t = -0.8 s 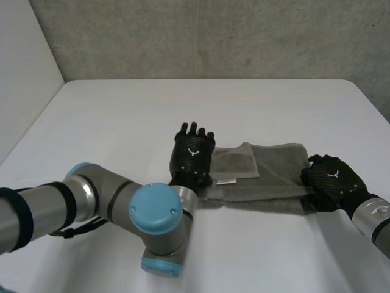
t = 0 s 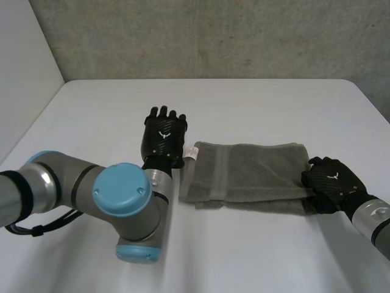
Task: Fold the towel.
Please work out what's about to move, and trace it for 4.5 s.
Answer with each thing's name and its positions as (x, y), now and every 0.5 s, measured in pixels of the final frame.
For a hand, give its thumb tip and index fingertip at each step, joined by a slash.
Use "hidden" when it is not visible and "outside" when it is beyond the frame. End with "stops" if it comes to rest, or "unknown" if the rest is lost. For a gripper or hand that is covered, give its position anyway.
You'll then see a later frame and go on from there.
gray towel: (247, 176) (259, 180) (266, 182) (266, 182) (269, 182) (258, 181) (238, 185) (230, 188) (230, 190) (230, 191)
left robot hand: (182, 162)/(183, 117) (188, 173)/(192, 123) (197, 188)/(200, 135) (196, 191)/(195, 136) (196, 191)/(194, 136) (193, 189)/(190, 134) (180, 179)/(173, 124) (184, 179)/(179, 126) (200, 186)/(202, 136) (212, 191)/(219, 144)
right robot hand: (310, 200)/(303, 179) (329, 208)/(321, 176) (339, 220)/(327, 167) (341, 211)/(342, 188) (342, 197)/(344, 184) (303, 173)/(297, 153) (232, 190)/(222, 173) (220, 200)/(210, 174) (247, 205)/(241, 162) (268, 209)/(266, 152)

